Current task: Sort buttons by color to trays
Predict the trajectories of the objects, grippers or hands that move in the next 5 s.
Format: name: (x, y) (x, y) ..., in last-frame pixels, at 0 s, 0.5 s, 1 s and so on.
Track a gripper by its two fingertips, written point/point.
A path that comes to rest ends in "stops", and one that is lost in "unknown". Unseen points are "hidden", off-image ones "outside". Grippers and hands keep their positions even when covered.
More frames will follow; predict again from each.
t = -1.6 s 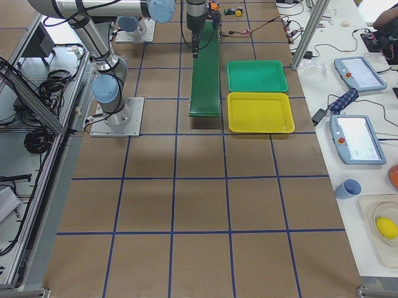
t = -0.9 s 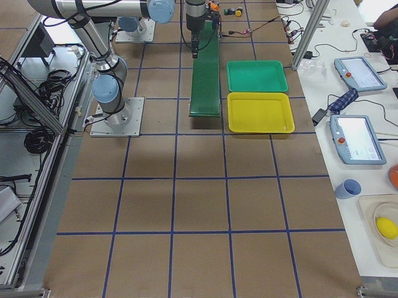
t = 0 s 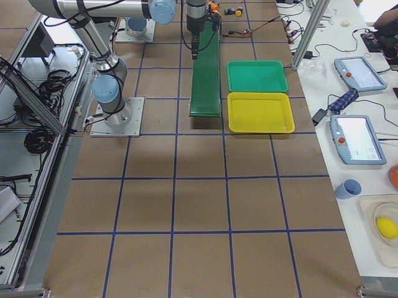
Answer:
orange cylinder with white print: hidden hidden (216, 11) hidden hidden hidden hidden (208, 29) (208, 30) (208, 31) (207, 33)
robot's left gripper: outside (220, 1)/(213, 4) (223, 11)/(213, 12) (222, 14)/(213, 15) (222, 11)/(216, 13) (218, 14)/(211, 15) (211, 20)/(204, 21) (213, 20)/(203, 22) (219, 6)/(208, 9) outside outside/(226, 3)

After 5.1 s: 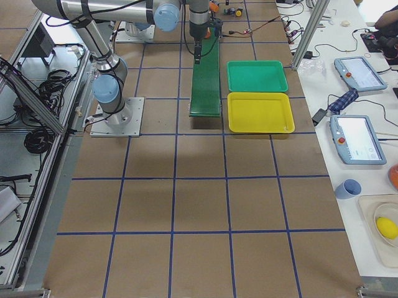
orange cylinder with white print: (207, 34) (207, 35) (206, 36) (206, 38) (206, 39) (206, 41) (206, 42) (206, 43) (206, 45) (205, 47) (205, 49)
green push button: (229, 12) (229, 12) (229, 12) (229, 12) (229, 12) (229, 12) (229, 12) (228, 10) (218, 13) (212, 22) (211, 27)
robot's left gripper: (228, 0)/(227, 5) (229, 6)/(230, 11) (231, 9)/(231, 14) (232, 10)/(232, 15) (232, 11)/(232, 16) (232, 13)/(232, 16) (233, 12)/(233, 14) (231, 11)/(231, 14) (220, 17)/(220, 20) (211, 23)/(212, 26) (210, 25)/(211, 29)

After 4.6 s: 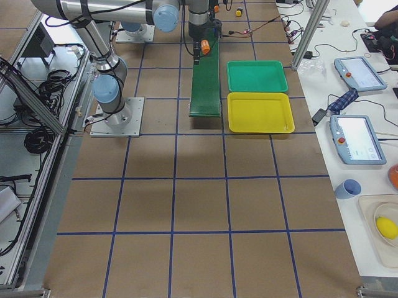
orange cylinder with white print: (205, 47) (205, 49) (205, 51) (205, 53) (206, 55) (206, 57) (206, 58) (206, 60) (205, 62) (205, 64) (205, 66)
green push button: (211, 25) (211, 27) (210, 30) (210, 32) (210, 34) (210, 35) (209, 37) (209, 38) (209, 40) (208, 42) (208, 44)
robot's left gripper: (211, 24)/(211, 27) (211, 24)/(212, 29) (219, 6)/(220, 11) outside/(213, 2) (216, 0)/(208, 3) (219, 4)/(211, 7) (218, 8)/(211, 11) (217, 9)/(213, 10) (219, 3)/(213, 4) (217, 13)/(210, 13) (215, 21)/(207, 22)

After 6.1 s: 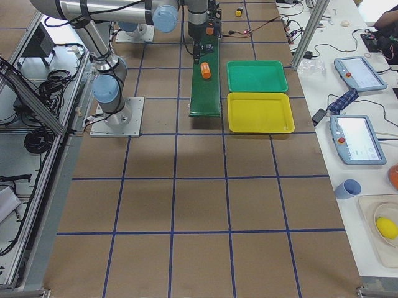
orange cylinder with white print: (205, 71) (205, 73) (205, 75) (205, 77) (205, 79) (205, 82) (205, 84) (205, 86) (205, 88) (205, 91) (205, 94)
green push button: (207, 48) (207, 50) (207, 52) (207, 54) (207, 57) (206, 58) (206, 60) (206, 62) (206, 64) (206, 67) (205, 69)
robot's left gripper: (216, 27)/(206, 28) (219, 19)/(207, 21) outside/(206, 3) outside (215, 3)/(210, 7) (210, 6)/(205, 10) (208, 9)/(205, 12) (209, 6)/(207, 8) (213, 10)/(212, 13) (211, 20)/(210, 23) (207, 25)/(207, 28)
robot's right gripper: (197, 52)/(197, 64) (197, 52)/(197, 64) (198, 52)/(197, 64) (198, 53)/(198, 65) (203, 56)/(202, 68) (206, 55)/(207, 67) (209, 54)/(210, 65) (208, 55)/(209, 66) (208, 55)/(209, 66) (208, 58)/(210, 69) (207, 65)/(208, 74)

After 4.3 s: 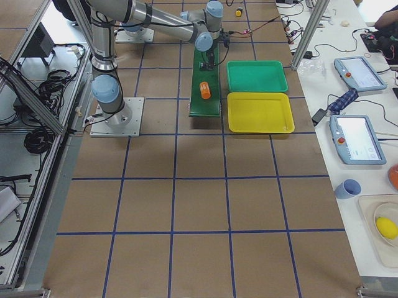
orange cylinder with white print: (205, 91) (205, 93) (205, 95) (205, 97) (205, 99) (205, 101) (205, 103) (205, 106) (205, 109) (207, 120) (210, 132)
plain orange cylinder: hidden hidden hidden hidden hidden (210, 52) (209, 54) (209, 56) (209, 58) (209, 59) (209, 61)
green push button: (206, 66) (206, 68) (206, 70) (217, 69) (227, 69) (237, 69) (239, 76) (241, 83) stops
robot's left gripper: (213, 17)/(212, 20) (207, 23)/(207, 26) (210, 23)/(210, 27) (220, 4)/(220, 10) outside outside/(212, 1) (217, 2)/(212, 6) (216, 5)/(214, 6) (217, 4)/(216, 6) (212, 15)/(212, 18) (211, 23)/(211, 25)
robot's right gripper: (208, 57)/(210, 68) (208, 63)/(209, 72) (206, 69)/(206, 74) (214, 63)/(214, 67) (232, 63)/(232, 68) (241, 75)/(241, 79) (242, 79)/(242, 84) (243, 76)/(243, 86) (240, 63)/(241, 74) (226, 48)/(225, 60) (216, 45)/(215, 56)

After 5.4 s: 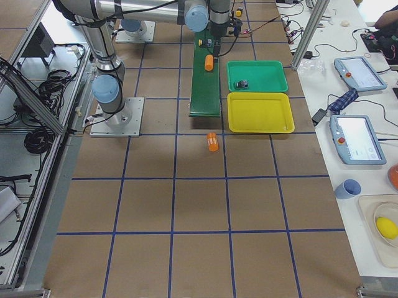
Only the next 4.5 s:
plain orange cylinder: (209, 63) (209, 65) (209, 67) (209, 69) (209, 71) (209, 72) (209, 75) (209, 77) (209, 79) (209, 80)
yellow push button: (205, 43) (205, 44) (205, 46) (205, 48) (205, 50) (205, 51) (204, 53) (204, 55) stops
yellow push button: (239, 12) (239, 12) (239, 12) (239, 12) (239, 12) (238, 12) (235, 10) (232, 7) hidden hidden
robot's left gripper: (210, 20)/(211, 25) (225, 4)/(225, 10) outside/(235, 3) (245, 4)/(235, 7) (246, 9)/(235, 10) (244, 12)/(235, 13) (240, 12)/(236, 13) (232, 10)/(228, 11) (222, 12)/(221, 14) (207, 19)/(208, 22)
robot's right gripper: (216, 51)/(215, 62) (216, 52)/(215, 63) (216, 51)/(215, 62) (215, 51)/(214, 63) (213, 55)/(212, 66) (210, 58)/(209, 69) (210, 57)/(209, 68) (212, 53)/(213, 64) (212, 50)/(213, 62) (212, 49)/(212, 61)

